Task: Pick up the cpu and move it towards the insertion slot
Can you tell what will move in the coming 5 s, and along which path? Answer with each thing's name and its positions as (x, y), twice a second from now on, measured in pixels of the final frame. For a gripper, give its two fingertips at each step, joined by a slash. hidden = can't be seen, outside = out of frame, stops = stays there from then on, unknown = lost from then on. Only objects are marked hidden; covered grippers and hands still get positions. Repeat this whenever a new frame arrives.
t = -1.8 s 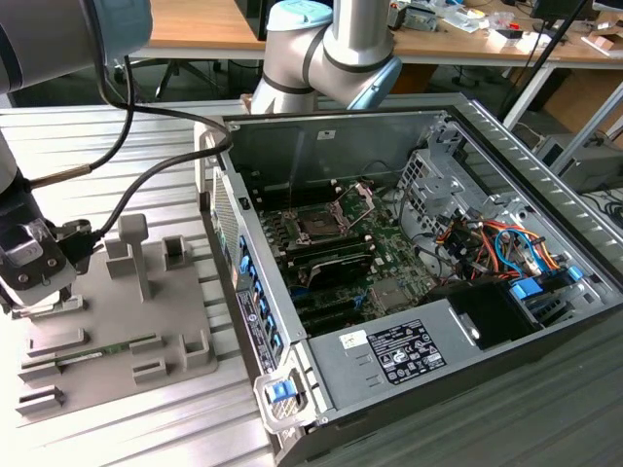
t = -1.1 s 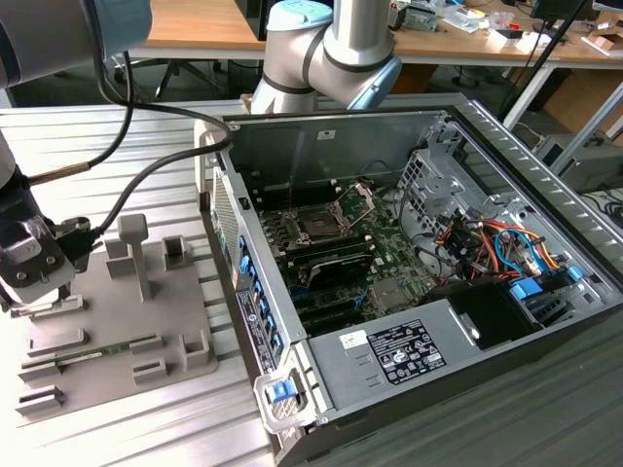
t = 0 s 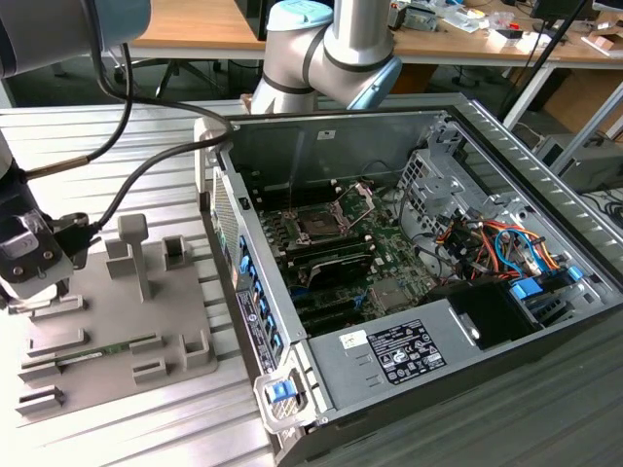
silver square CPU: (32, 295) (31, 294) (29, 292) (28, 290) (27, 289) (26, 287) (24, 285) (22, 282) (21, 280) (19, 278) (18, 276)
gripper: (71, 290)/(23, 301) (70, 288)/(21, 299) (69, 287)/(20, 298) (68, 285)/(19, 297) (68, 284)/(18, 295) (67, 283)/(17, 294) (66, 281)/(16, 292) (65, 279)/(15, 290) (64, 277)/(13, 288) stops

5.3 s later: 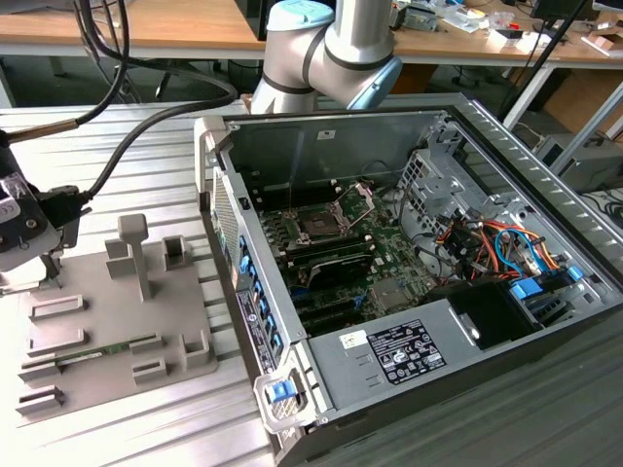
silver square CPU: (17, 274) (16, 273) (15, 271) (13, 269) (12, 267) (11, 265) (10, 263) (9, 261) (6, 257) (2, 248) (0, 243)
gripper: (62, 272)/(10, 283) (61, 270)/(9, 282) (60, 269)/(7, 280) (59, 267)/(6, 278) (58, 265)/(5, 277) (57, 264)/(4, 275) (56, 262)/(2, 273) (55, 260)/(1, 271) (54, 258)/outside (48, 247)/outside (47, 244)/outside

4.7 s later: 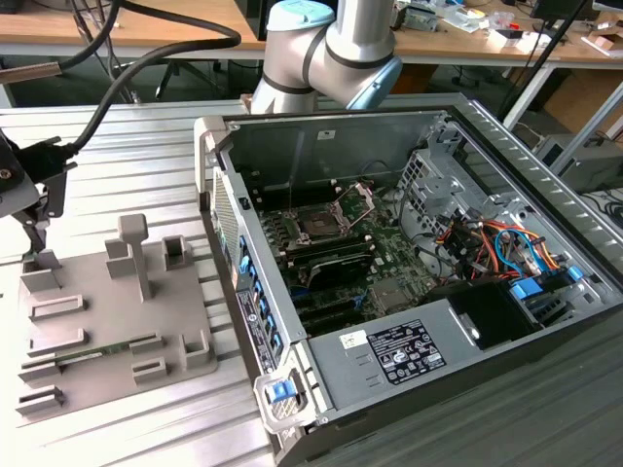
silver square CPU: (0, 245) (0, 242) (0, 240) (0, 238) (0, 236) (0, 233) (0, 230) (0, 228) (0, 226) stops
gripper: (48, 246)/outside (47, 243)/outside (45, 241)/outside (44, 239)/outside (43, 237)/outside (42, 235)/outside (41, 233)/outside (40, 230)/outside (39, 229)/outside stops

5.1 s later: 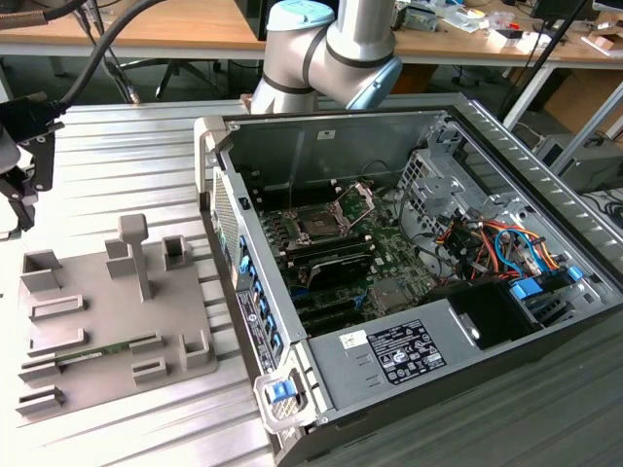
silver square CPU: (0, 221) (0, 217) (0, 214) (0, 210) (0, 206) (0, 204) stops
gripper: (37, 224)/outside (35, 221)/outside (33, 218)/outside (31, 214)/outside (29, 209)/outside (28, 207)/outside (28, 207)/outside (28, 207)/outside (29, 207)/outside (34, 206)/outside (41, 205)/outside

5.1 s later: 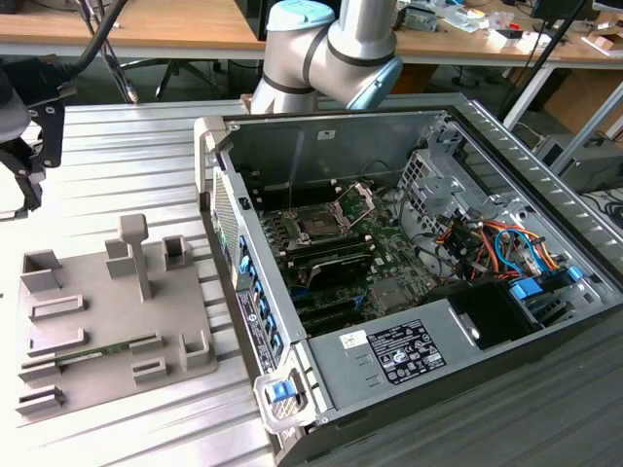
silver square CPU: (0, 199) (3, 198) (14, 197) (25, 196) (36, 195) (44, 194) (54, 193) (63, 192) (70, 191) (76, 190) (83, 190)
gripper: (44, 205)/outside (52, 203)/outside (63, 202)/(1, 212) (72, 201)/(11, 210) (83, 199)/(23, 209) (90, 198)/(31, 208) (97, 197)/(39, 207) (107, 196)/(49, 205) (113, 195)/(56, 204) (119, 194)/(63, 203) (124, 194)/(68, 203)

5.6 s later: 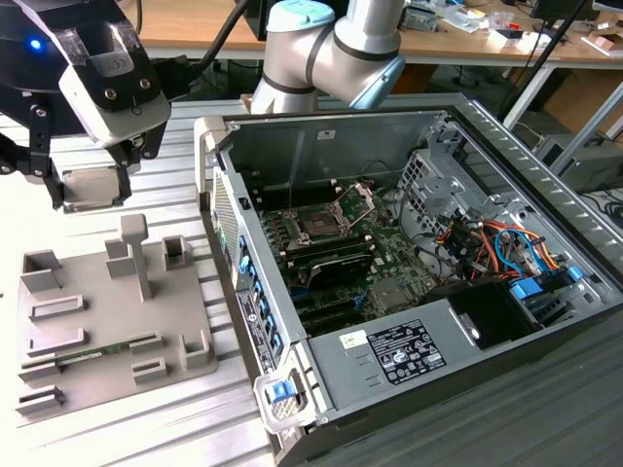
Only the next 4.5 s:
silver square CPU: (92, 189) (103, 187) (115, 186) (127, 185) (135, 184) (143, 183) (151, 182) (157, 181) (161, 181) (164, 181)
gripper: (131, 193)/(76, 202) (144, 191)/(90, 200) (153, 190)/(100, 198) (162, 189)/(110, 197) (169, 188)/(117, 196) (178, 187)/(128, 194) (185, 186)/(135, 193) (189, 185)/(140, 193) (193, 184)/(144, 192) (196, 184)/(147, 192)

